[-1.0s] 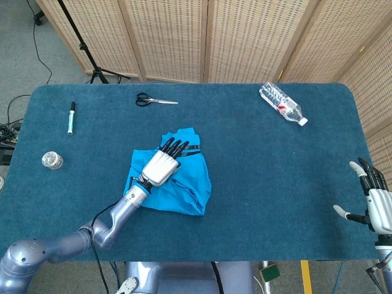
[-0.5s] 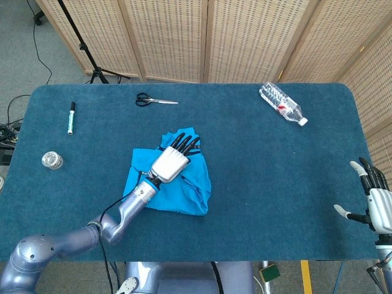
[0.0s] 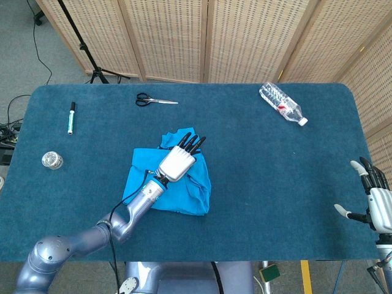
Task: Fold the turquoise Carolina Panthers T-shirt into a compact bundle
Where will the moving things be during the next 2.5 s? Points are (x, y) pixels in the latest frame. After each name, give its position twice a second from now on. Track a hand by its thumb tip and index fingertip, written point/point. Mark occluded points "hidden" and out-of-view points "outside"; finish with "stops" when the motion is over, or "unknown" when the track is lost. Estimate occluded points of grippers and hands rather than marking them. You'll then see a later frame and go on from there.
left robot hand: (195, 158)/(198, 151) (198, 157)/(202, 149) (194, 168)/(209, 140) (190, 166)/(204, 132) (155, 158)/(165, 121) (98, 171)/(98, 131)
right robot hand: (335, 205)/(352, 161) (336, 205)/(352, 161) (334, 206)/(350, 162) (334, 206)/(350, 162) (331, 208)/(345, 164) (330, 209)/(343, 166)

